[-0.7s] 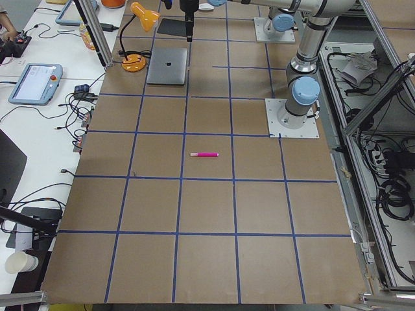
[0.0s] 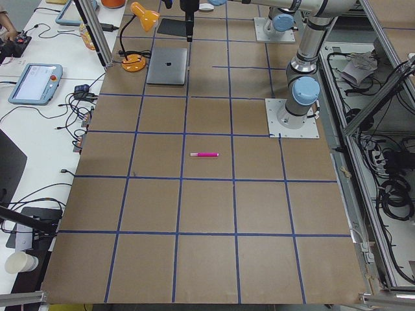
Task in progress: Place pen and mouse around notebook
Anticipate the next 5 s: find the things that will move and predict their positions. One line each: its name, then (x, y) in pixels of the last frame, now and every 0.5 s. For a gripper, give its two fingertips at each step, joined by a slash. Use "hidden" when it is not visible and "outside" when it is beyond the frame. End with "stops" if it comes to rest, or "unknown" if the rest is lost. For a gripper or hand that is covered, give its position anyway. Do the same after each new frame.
pink pen: (204, 155) (204, 155) (204, 155) (204, 155) (204, 155) (204, 155) (204, 155) (205, 146) (200, 120) (196, 86) (199, 65)
right gripper: (189, 42)/(189, 35) (193, 57)/(192, 49) (196, 74)/(196, 65) (199, 115)/(200, 106) (202, 150)/(203, 140) (203, 153)/(204, 146) (205, 156)/(205, 152) (206, 149)/(206, 145) (202, 122)/(200, 118) (198, 87)/(195, 85) (201, 66)/(198, 65)

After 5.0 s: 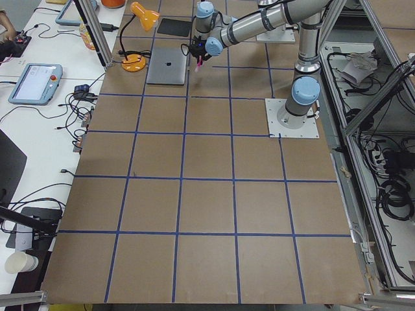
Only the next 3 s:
white computer mouse: hidden hidden (176, 13) (174, 18) (172, 24) stops
right gripper: (202, 64)/(198, 63) (204, 65)/(199, 64) (207, 66)/(200, 64) (203, 62)/(192, 58) (198, 56)/(187, 49) (197, 52)/(192, 45) (195, 50)/(195, 42)
left gripper: outside outside (173, 16)/(174, 11) (171, 21)/(172, 16) (169, 26)/(170, 21) outside outside

